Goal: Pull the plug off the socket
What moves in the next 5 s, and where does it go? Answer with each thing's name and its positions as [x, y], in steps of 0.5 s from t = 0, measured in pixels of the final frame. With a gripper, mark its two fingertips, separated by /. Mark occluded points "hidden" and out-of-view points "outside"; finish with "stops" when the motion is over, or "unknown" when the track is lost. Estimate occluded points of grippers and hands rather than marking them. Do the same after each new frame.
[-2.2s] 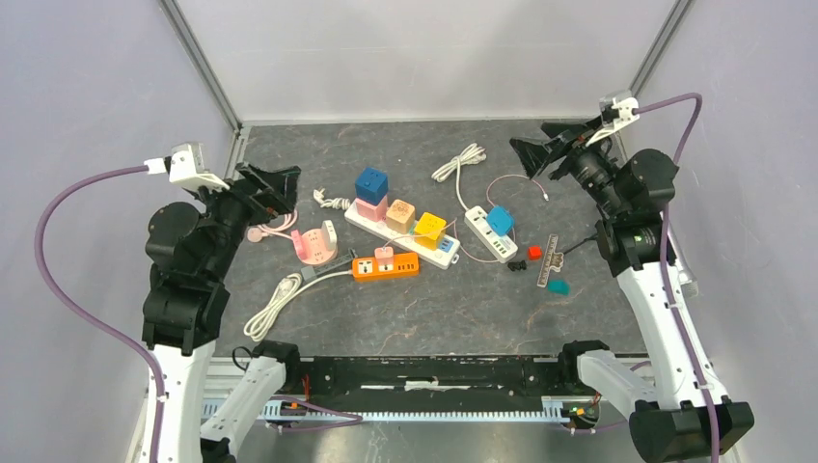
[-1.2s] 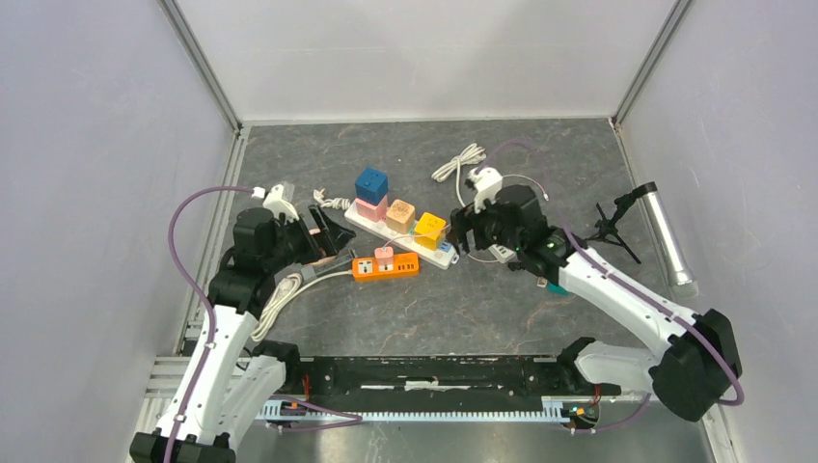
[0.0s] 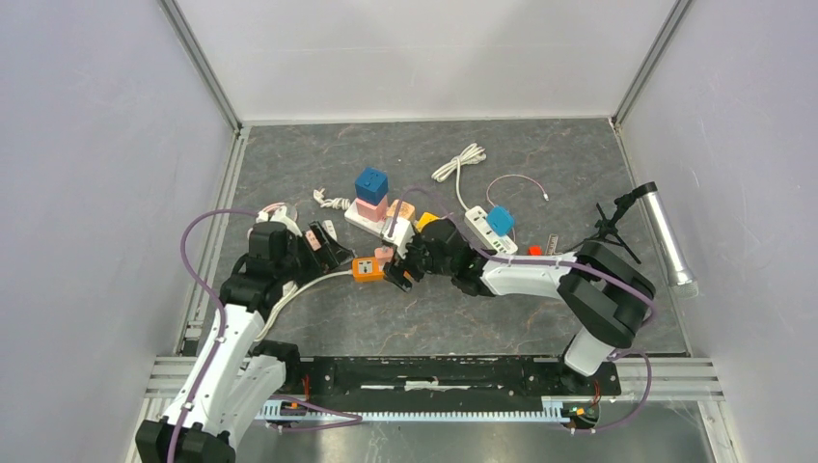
pink charger plug: [383, 255] [382, 257] [380, 259] [380, 267] [381, 269] [383, 271] [385, 274] [385, 274] [386, 274] [386, 269] [389, 259]
orange power strip: [386, 266] [386, 266] [384, 269] [383, 280] [385, 281] [386, 285] stops
robot's left gripper: [325, 266]/[349, 252] [328, 273]/[350, 260] [336, 277]/[354, 264] [345, 286]/[365, 274] [349, 288]/[366, 280] [345, 283]/[364, 272] [349, 287]/[365, 279] stops
robot's right gripper: [384, 277]/[395, 250] [382, 270]/[391, 243] [381, 263]/[384, 253] [382, 278]/[388, 264] [379, 274]/[382, 264] [383, 279]/[385, 269] [384, 283]/[387, 274] [384, 283]/[387, 274] [385, 283]/[388, 274] [384, 282]/[387, 272] [386, 265]/[390, 255]

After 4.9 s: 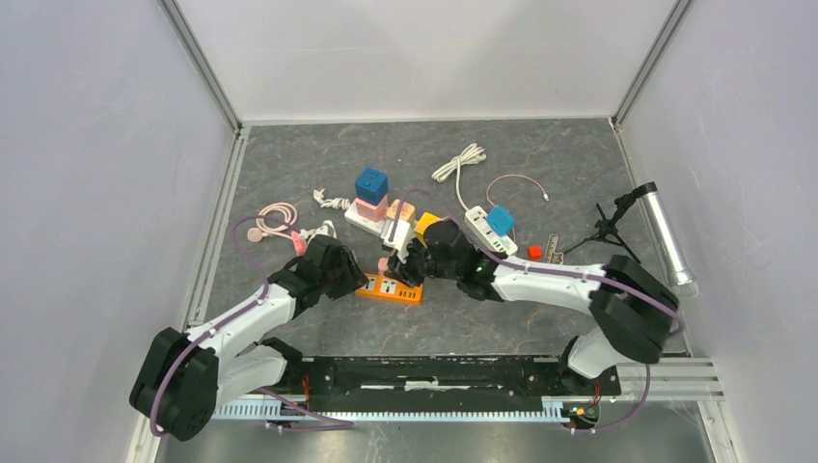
pink charger plug: [386, 265] [422, 257] [467, 284] [476, 311] stops
robot's left gripper: [354, 286]/[367, 279] [351, 253]/[375, 242] [336, 227]/[367, 215] [336, 226]/[368, 215] [335, 226]/[368, 216] [342, 224]/[374, 217] [368, 227]/[396, 224] [406, 211]/[433, 208] [454, 201]/[477, 194] [465, 208]/[484, 203] [463, 217]/[478, 214]
robot's right gripper: [385, 272]/[389, 262] [421, 245]/[427, 236] [464, 286]/[471, 279] [470, 317]/[484, 310] [474, 292]/[500, 281] [484, 215]/[522, 205] [492, 211]/[526, 205] [490, 222]/[510, 219] [492, 225]/[496, 224] [491, 223]/[495, 223] [481, 219]/[492, 218]

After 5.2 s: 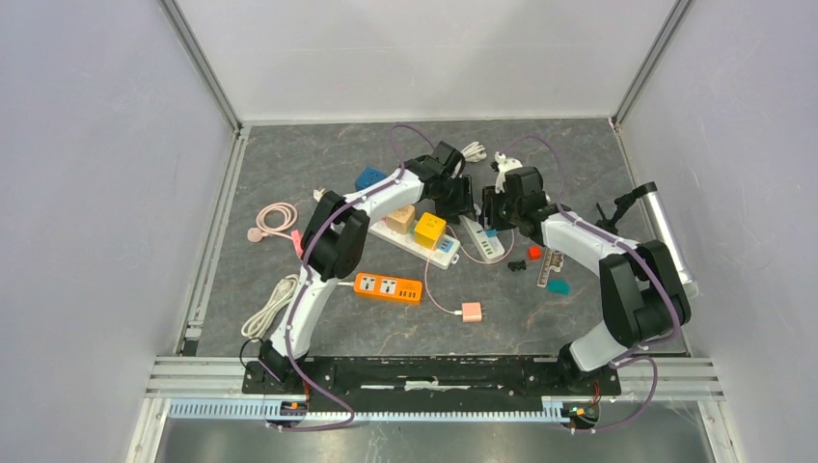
light blue adapter plug: [493, 224] [492, 222] [491, 216] [515, 187] hidden [543, 223] [538, 225] [538, 225] hidden hidden hidden
robot's left gripper: [460, 223]/[476, 220] [462, 223]/[474, 222] [463, 223]/[472, 222] [461, 217]/[475, 216] [448, 180]/[478, 179] [412, 152]/[446, 152] [390, 154]/[425, 153] [365, 163]/[401, 160] [357, 169]/[391, 161] [357, 188]/[391, 179] [359, 201]/[389, 190]
robot's right gripper: [480, 221]/[492, 219] [485, 223]/[488, 222] [483, 219]/[487, 219] [504, 194]/[508, 194] [547, 197]/[552, 197] [545, 221]/[553, 221] [515, 209]/[542, 209] [438, 200]/[461, 187] [418, 222]/[435, 202] [423, 239]/[435, 220] [413, 235]/[425, 220]

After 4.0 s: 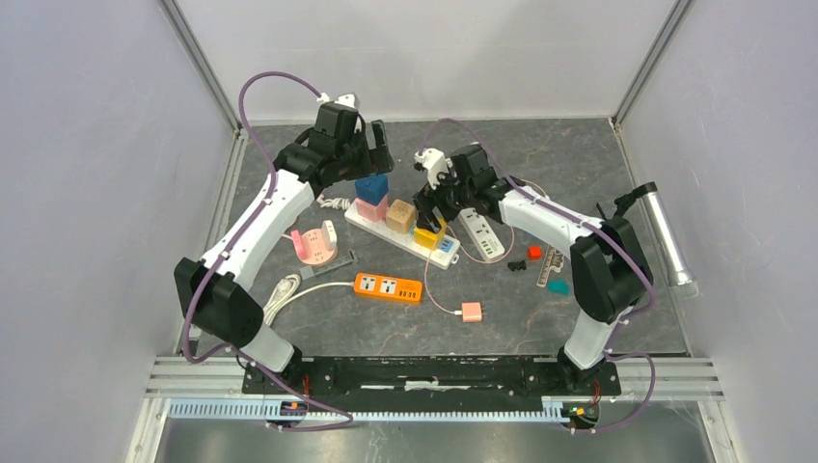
robot's left gripper: [356, 170]/[391, 162] [358, 189]/[392, 181] [359, 202]/[389, 190] [365, 204]/[390, 193] [370, 215]/[390, 203] [376, 221]/[392, 208] [377, 219]/[391, 208] stops
robot's right gripper: [418, 224]/[435, 204] [423, 239]/[434, 221] [412, 235]/[425, 220] stops

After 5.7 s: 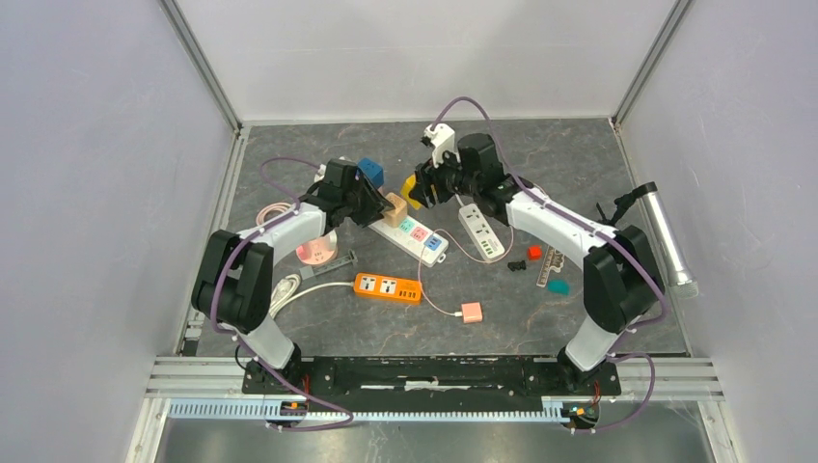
yellow cube adapter: [417, 191] [461, 171] [481, 175] [483, 184] stops
robot's left gripper: [383, 215]/[392, 207] [385, 197]/[404, 185] [372, 194]/[398, 184] [361, 198]/[389, 189] [352, 199]/[381, 188] [356, 204]/[383, 190] [343, 202]/[369, 183] [344, 203]/[369, 183] [342, 195]/[367, 175] [351, 194]/[373, 174] [350, 192]/[373, 171]
robot's right gripper: [412, 192]/[427, 179] [462, 163]/[482, 158] [471, 175]/[490, 175] [471, 178]/[494, 180] [482, 161]/[510, 160] [435, 175]/[460, 161] [395, 214]/[415, 195] [386, 220]/[401, 203] [386, 217]/[398, 203] [385, 225]/[401, 205] [382, 223]/[398, 205]

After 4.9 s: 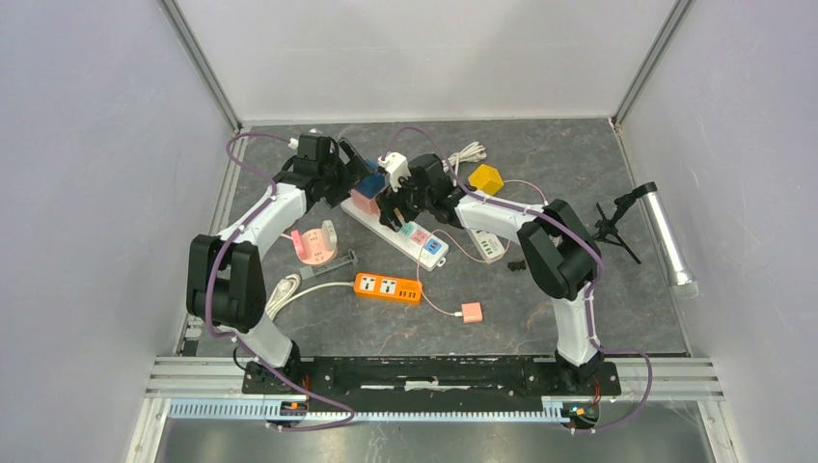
tan cube adapter: [391, 211] [391, 211] [391, 211] [391, 211] [391, 211] [384, 178] [422, 170] [428, 202] [437, 207] [443, 205] [449, 202]
robot's left gripper: [350, 192]/[373, 171] [352, 189]/[371, 173] [351, 188]/[367, 175] [352, 187]/[366, 176] [353, 187]/[366, 177] [354, 188]/[366, 178] [350, 184]/[372, 169] [308, 161]/[338, 144] [295, 164]/[326, 147] [295, 172]/[325, 155] [310, 194]/[338, 175]
robot's right gripper: [381, 221]/[397, 203] [385, 220]/[397, 206] [384, 220]/[397, 206] [384, 220]/[396, 206] [384, 220]/[397, 206] [376, 182]/[391, 168] [418, 171]/[434, 163] [421, 203]/[436, 199] [425, 210]/[447, 204] [420, 185]/[444, 176] [371, 163]/[395, 147]

